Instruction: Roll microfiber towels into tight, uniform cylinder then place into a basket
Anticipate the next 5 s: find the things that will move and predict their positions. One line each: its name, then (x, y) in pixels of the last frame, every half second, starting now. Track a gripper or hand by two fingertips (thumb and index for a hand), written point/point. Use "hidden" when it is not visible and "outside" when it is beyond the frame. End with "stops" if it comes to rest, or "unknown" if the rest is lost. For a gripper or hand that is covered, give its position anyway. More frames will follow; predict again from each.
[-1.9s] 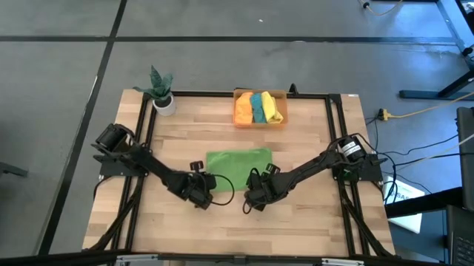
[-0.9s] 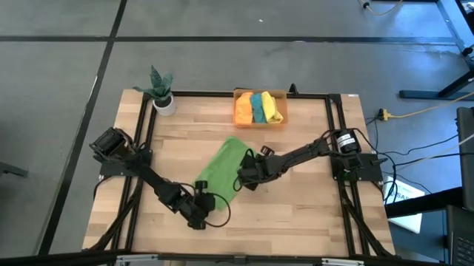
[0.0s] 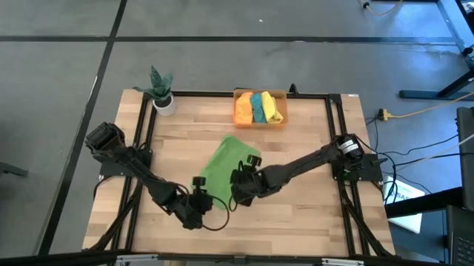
robot's left gripper: (214, 199)/(213, 204) (202, 184)/(203, 189) (200, 182)/(201, 187) (200, 186)/(201, 191) (206, 194)/(207, 198) (212, 200)/(212, 205) (208, 205)/(207, 210) (207, 207)/(206, 212) (206, 208)/(205, 213) stops
robot's right gripper: (238, 179)/(241, 172) (233, 192)/(234, 185) (235, 188)/(237, 181) (240, 180)/(242, 174) (240, 173)/(243, 167) (237, 172)/(239, 165) (238, 194)/(238, 186) (243, 219)/(241, 211) (239, 222)/(237, 214) (240, 218)/(238, 210) (241, 213)/(238, 206)

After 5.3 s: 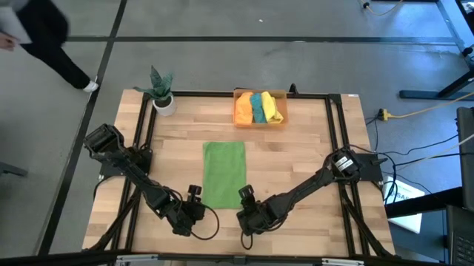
hand on the left: (16, 39)/(15, 45) (68, 39)/(71, 43) (114, 48)/(118, 52) (161, 57)/(164, 61) (175, 56)/(178, 60) (190, 54)/(192, 60) (198, 56)/(201, 62) (226, 55)/(229, 59) (287, 56)/(288, 59) (343, 65)/(343, 68) (396, 69)/(394, 73)
hand on the right: outside outside outside (210, 8)/(213, 11) (235, 26)/(238, 29) (260, 44)/(263, 47) (271, 40)/(275, 44) (276, 34)/(280, 38) outside outside outside
robot's left gripper: (206, 208)/(204, 215) (206, 208)/(204, 215) (205, 207)/(203, 214) (204, 202)/(203, 209) (205, 201)/(204, 207) (209, 210)/(208, 217) (213, 206)/(211, 213) (209, 198)/(208, 205) (201, 195)/(201, 202) (205, 209)/(204, 215) (221, 197)/(219, 204)
robot's right gripper: (245, 210)/(242, 203) (244, 207)/(241, 201) (241, 202)/(240, 198) (236, 201)/(236, 201) (230, 200)/(230, 200) (228, 195)/(228, 194) (228, 194)/(228, 194) (229, 194)/(229, 193) (225, 190)/(226, 189) stops

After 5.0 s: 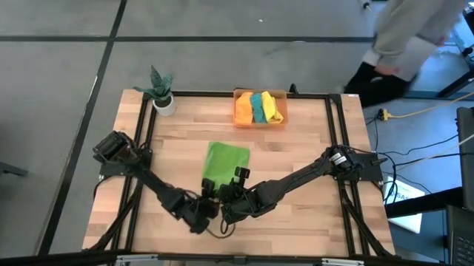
robot's left gripper: (221, 197)/(219, 204) (211, 199)/(210, 205) (203, 190)/(203, 196) (201, 201)/(202, 208) (211, 190)/(213, 197) (216, 192)/(218, 199) (215, 186)/(218, 192) (215, 184)/(217, 188) (204, 194)/(204, 194) (191, 208)/(191, 208) (195, 201)/(195, 201)
robot's right gripper: (224, 188)/(225, 187) (225, 188)/(225, 187) (226, 190)/(226, 189) (226, 189)/(226, 189) (226, 189)/(226, 189) (226, 189)/(226, 189) (226, 189)/(226, 189) (226, 189)/(226, 189) (228, 194)/(228, 194) (233, 211)/(233, 211) (235, 208)/(235, 208)

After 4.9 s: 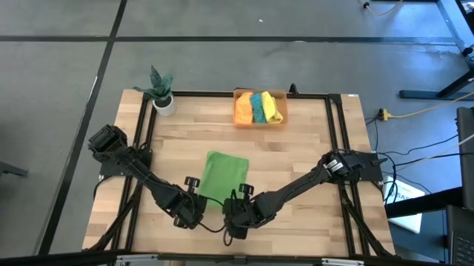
robot's left gripper: (194, 202)/(194, 202) (199, 200)/(198, 200) (203, 194)/(203, 194) (206, 193)/(206, 193) (206, 192)/(206, 193) (203, 190)/(203, 194) (206, 202)/(204, 206) (207, 193)/(206, 197) stops
robot's right gripper: (234, 211)/(234, 211) (238, 204)/(238, 203) (242, 199)/(242, 198) (243, 197)/(243, 196) (243, 197)/(243, 196) (243, 197)/(243, 196) (243, 196)/(243, 196) (243, 197)/(243, 197) (242, 196)/(242, 196) (242, 200)/(243, 199) (240, 196)/(242, 189)

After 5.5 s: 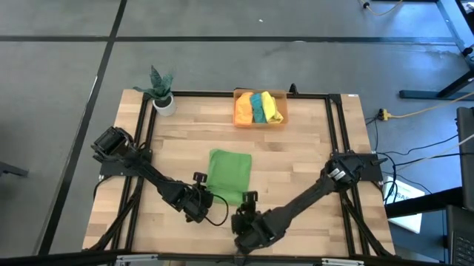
green microfiber towel: (228, 177) (228, 177) (228, 177) (227, 176) (227, 176) (227, 180) (226, 180) (225, 180) (228, 180) (233, 183) (238, 187)
hand on the left: outside outside outside (47, 178)/(55, 188) (63, 158)/(66, 166) (76, 99)/(78, 107) outside outside (127, 18)/(126, 24) (124, 18)/(123, 25) (119, 18)/(117, 25)
robot's left gripper: (207, 193)/(206, 196) (207, 193)/(206, 196) (207, 193)/(207, 196) (207, 193)/(207, 196) (207, 193)/(206, 196) (207, 202)/(206, 206) (203, 206)/(202, 209) (207, 203)/(206, 207) (211, 195)/(210, 198) (216, 190)/(215, 193) (219, 188)/(218, 192)
robot's right gripper: (240, 215)/(240, 207) (239, 207)/(238, 201) (241, 208)/(240, 201) (239, 200)/(240, 196) (239, 199)/(239, 198) (237, 205)/(237, 205) (230, 204)/(231, 204) (227, 201)/(227, 201) (232, 207)/(232, 207) (235, 211)/(235, 211) (237, 214)/(237, 214)

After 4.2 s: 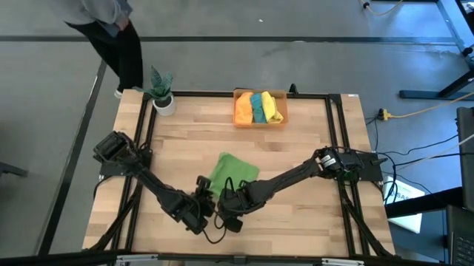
green microfiber towel: (230, 181) (235, 185) (238, 188) (237, 191) (236, 193) (236, 194) (236, 194) (242, 195) (249, 197) (254, 199) (256, 199)
hand on the left: (127, 18)/(126, 24) (122, 18)/(121, 25) (111, 23)/(109, 29) (73, 46)/(72, 51) (51, 58)/(52, 63) (54, 54)/(56, 59) (89, 39)/(90, 44) outside outside outside outside
hand on the right: outside outside outside outside (66, 10)/(69, 13) (80, 8)/(83, 12) outside outside outside outside outside
robot's left gripper: (213, 193)/(212, 197) (218, 187)/(217, 190) (218, 193)/(216, 196) (214, 195)/(213, 199) (212, 200)/(211, 203) (209, 213)/(207, 216) (212, 206)/(211, 209) (221, 200)/(220, 203) (222, 199)/(221, 202) (228, 198)/(227, 201) (232, 198)/(231, 202)
robot's right gripper: (234, 209)/(234, 209) (237, 207)/(237, 206) (234, 219)/(234, 219) (233, 213)/(233, 212) (235, 221)/(235, 221) (233, 221)/(233, 221) (233, 222)/(233, 221) (233, 221)/(233, 221) (245, 216)/(245, 216) (245, 230)/(245, 229) (249, 224)/(249, 223)

